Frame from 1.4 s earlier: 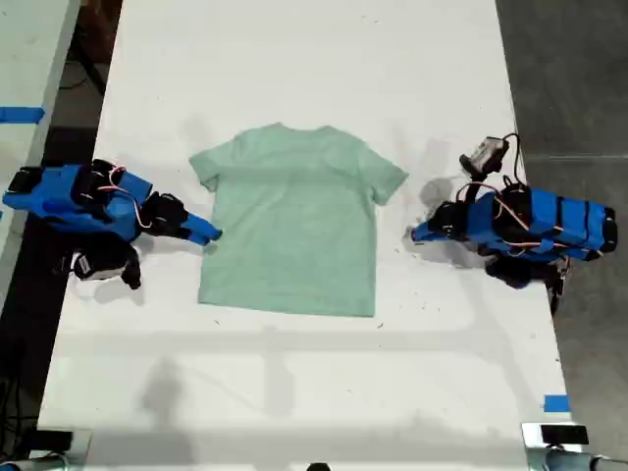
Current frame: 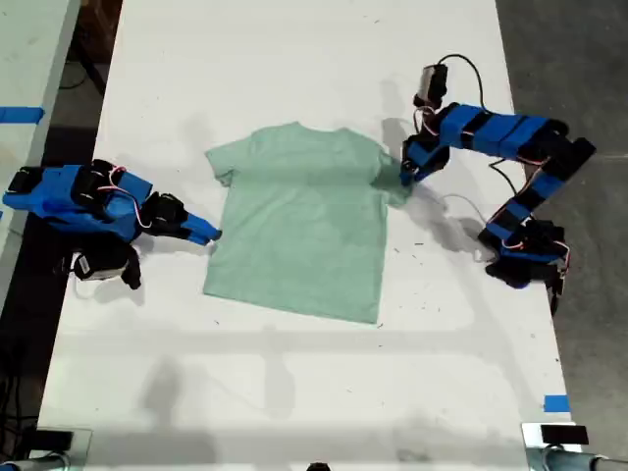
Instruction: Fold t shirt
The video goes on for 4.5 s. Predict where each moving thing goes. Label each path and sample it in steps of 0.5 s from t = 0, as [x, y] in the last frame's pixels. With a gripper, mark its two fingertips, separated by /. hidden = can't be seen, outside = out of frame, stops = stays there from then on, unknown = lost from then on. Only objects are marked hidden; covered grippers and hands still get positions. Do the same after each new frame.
robot's left gripper: [212, 243]/[217, 240] [212, 243]/[217, 240] [212, 243]/[217, 240] [212, 243]/[217, 240] [212, 243]/[217, 240] [210, 246]/[214, 244] [211, 250]/[225, 238] [220, 219]/[220, 219] stops
robot's right gripper: [408, 171]/[411, 172] [344, 171]/[346, 171] [380, 146]/[382, 146] [412, 219]/[414, 220] [416, 227]/[417, 228] stops

